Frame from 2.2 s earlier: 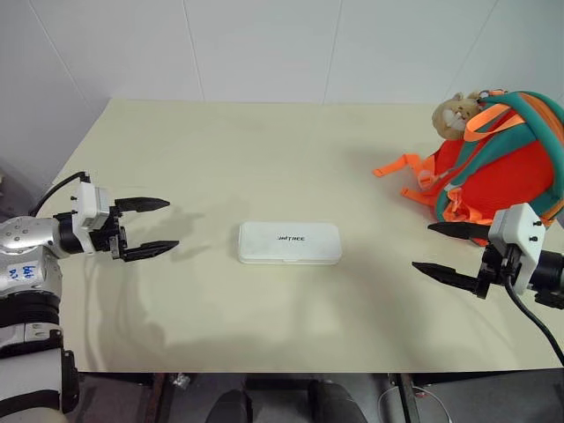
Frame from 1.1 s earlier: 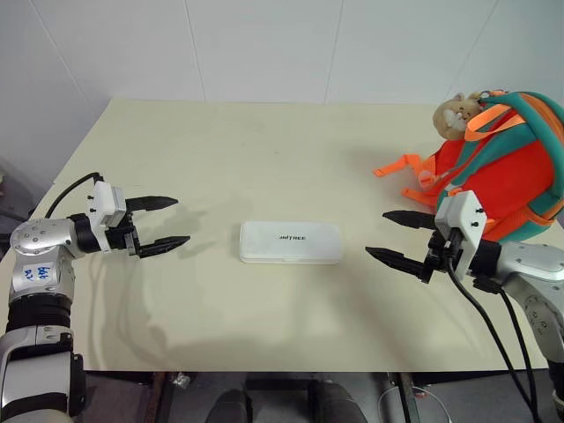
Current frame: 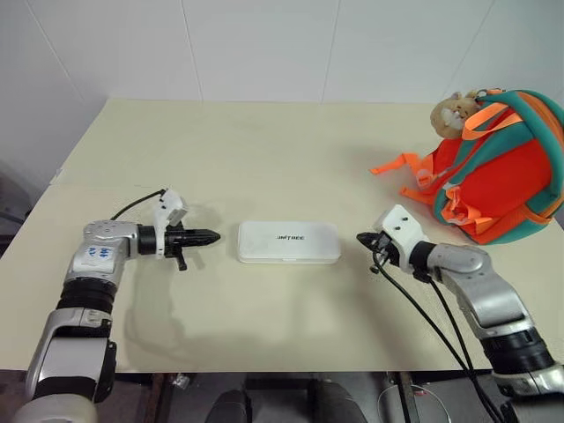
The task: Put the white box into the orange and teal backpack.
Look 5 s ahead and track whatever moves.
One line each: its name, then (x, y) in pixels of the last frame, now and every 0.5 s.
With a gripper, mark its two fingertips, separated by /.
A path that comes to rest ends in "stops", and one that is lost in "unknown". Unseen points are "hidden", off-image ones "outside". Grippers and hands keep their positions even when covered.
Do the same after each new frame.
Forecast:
white plastic box: (289, 242) (289, 245) (290, 248) (291, 265) (294, 272) (296, 272) stops
left gripper: (219, 235)/(220, 237) (231, 240)/(232, 242) (238, 244)/(239, 247) (235, 262)/(236, 265) (237, 270)/(238, 273) (240, 265)/(241, 269) (225, 252)/(233, 269) (212, 230)/(225, 251) (210, 224)/(224, 236) (214, 256)/(225, 256) (223, 258)/(232, 257)
right gripper: (358, 235)/(356, 237) (350, 239)/(348, 241) (343, 248)/(341, 249) (346, 262)/(345, 264) (350, 266)/(349, 269) (352, 270)/(351, 272) (381, 263)/(378, 269) (396, 254)/(385, 266) (392, 254)/(372, 269) (379, 267)/(362, 273) (365, 267)/(347, 275)

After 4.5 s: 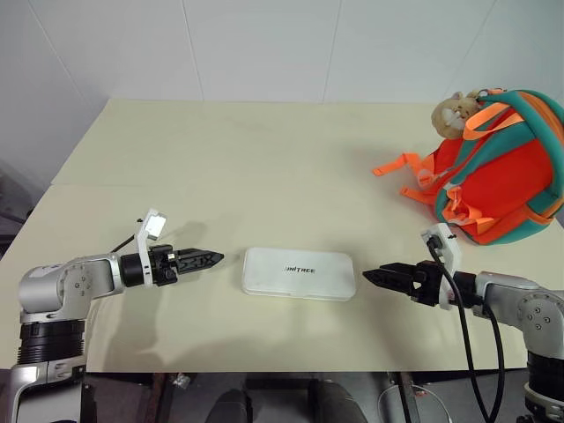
left gripper: (214, 256)/(225, 256) (223, 258)/(232, 257) (231, 259)/(240, 258) (241, 269)/(250, 268) (247, 265)/(256, 262) (250, 263)/(261, 260) (244, 262)/(253, 261) (237, 262)/(246, 262) (242, 265)/(250, 265) (255, 268)/(264, 266) (265, 266)/(275, 262)
right gripper: (379, 267)/(362, 273) (365, 267)/(347, 275) (352, 267)/(332, 277) (347, 265)/(327, 277) (349, 265)/(329, 275) (352, 263)/(331, 274) (373, 257)/(351, 270) (394, 251)/(371, 267) (382, 251)/(360, 267) (369, 250)/(351, 264) (366, 250)/(349, 267)

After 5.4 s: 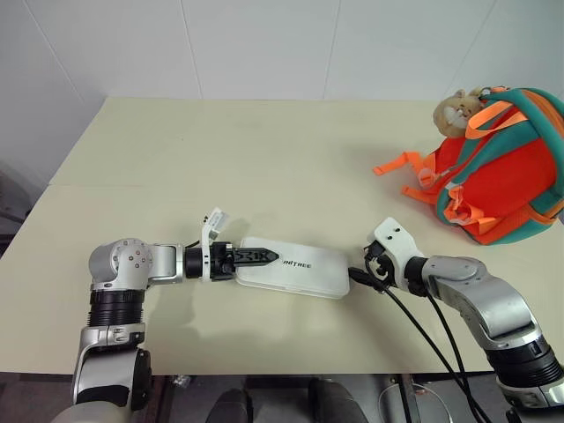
white plastic box: (293, 268) (293, 271) (295, 273) (300, 273) (293, 263) (284, 250) (279, 235) (277, 212) (281, 202) (285, 192) (285, 198)
left gripper: (269, 262)/(279, 256) (259, 263)/(268, 259) (259, 270)/(268, 269) (258, 271)/(265, 271) (252, 262)/(259, 261) (245, 251)/(251, 249) (241, 240)/(248, 236) (241, 224)/(247, 218) (245, 217)/(250, 209) (249, 210)/(254, 200) (248, 214)/(253, 205)
right gripper: (364, 249)/(346, 270) (364, 251)/(346, 271) (365, 250)/(347, 271) (368, 249)/(351, 270) (378, 243)/(357, 263) (389, 236)/(365, 254) (398, 229)/(372, 246) (424, 208)/(399, 219) (447, 188)/(423, 193) (470, 167)/(448, 168) (456, 159)/(434, 158)

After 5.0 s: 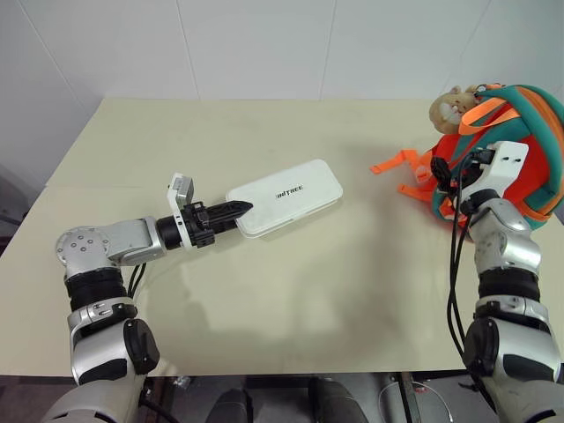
white plastic box: (285, 198) (283, 200) (275, 199) (264, 197) (247, 197) (239, 196) (230, 195) (226, 183) (223, 171) (223, 174) (243, 195)
orange and teal backpack: (500, 163) (496, 160) (486, 157) (471, 158) (440, 173) (397, 200) (383, 236) (380, 226) (377, 215) stops
plush hamster zipper charm: (454, 112) (452, 109) (432, 115) (406, 122) (367, 141) (321, 188) (319, 250) (322, 236) (325, 222) (323, 219) (323, 218)
left gripper: (248, 214)/(253, 205) (246, 217)/(251, 207) (240, 215)/(245, 206) (230, 213)/(235, 203) (215, 211)/(220, 202) (207, 208)/(212, 201) (195, 206)/(199, 199) (184, 190)/(189, 192) (174, 174)/(179, 185) (166, 174)/(173, 192) (189, 186)/(194, 206)
right gripper: (456, 159)/(434, 158) (451, 145)/(431, 143) (428, 153)/(414, 150) (399, 160)/(388, 158) (364, 173)/(357, 174) (343, 227)/(340, 234) (372, 297)/(375, 309) (368, 279)/(371, 290) (365, 262)/(368, 271) (360, 257)/(363, 267) (357, 254)/(360, 264)

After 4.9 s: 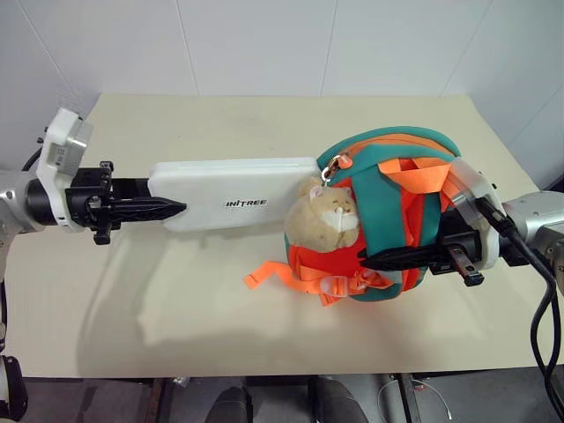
white plastic box: (236, 194) (271, 199) (319, 208) hidden hidden hidden hidden hidden hidden hidden hidden
plush hamster zipper charm: (323, 217) (323, 225) (318, 219) (316, 211) (314, 210) (299, 219) (298, 215) (303, 215) (304, 213) (303, 210) (303, 199)
left gripper: (181, 187)/(187, 206) (221, 185)/(223, 204) (278, 183)/(276, 202) (325, 189)/(322, 207) (337, 198)/(333, 216) (330, 199)/(316, 235) (288, 179)/(283, 225) (262, 156)/(264, 205) (281, 169)/(282, 222) (304, 185)/(311, 236) (313, 184)/(321, 233)
right gripper: (358, 254)/(360, 263) (355, 256)/(358, 265) (352, 255)/(353, 263) (350, 252)/(351, 261) (348, 253)/(350, 262) (345, 256)/(345, 263) (345, 255)/(345, 263) (344, 254)/(345, 263) (344, 253)/(345, 262) (341, 250)/(343, 258) (341, 240)/(342, 249)

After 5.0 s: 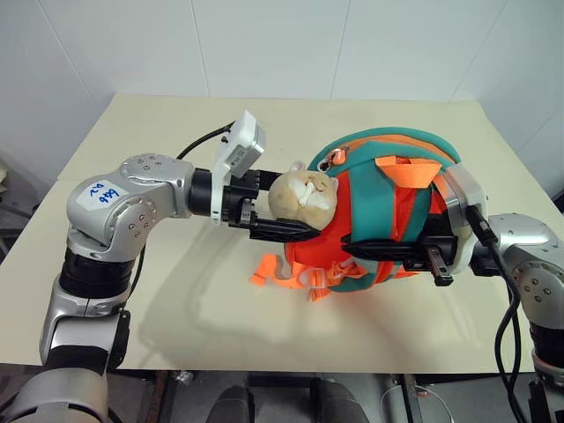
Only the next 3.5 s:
orange and teal backpack: (375, 209) (373, 209) (365, 210) (360, 211) (359, 209) (365, 211) (368, 219) (368, 219)
plush hamster zipper charm: (303, 199) (297, 185) (252, 199) (230, 233) (237, 234) (249, 215) (254, 237) (255, 239)
left gripper: (313, 184)/(321, 233) (310, 178)/(313, 205) (266, 194)/(264, 217) (241, 229)/(235, 251) (246, 230)/(241, 252) (258, 204)/(255, 234) (228, 204)/(229, 241) (185, 177)/(193, 214)
right gripper: (341, 240)/(342, 249) (340, 240)/(341, 249) (342, 243)/(343, 252) (343, 244)/(344, 253) (343, 244)/(344, 254) (345, 241)/(345, 254) (379, 242)/(370, 275) (464, 226)/(460, 260)

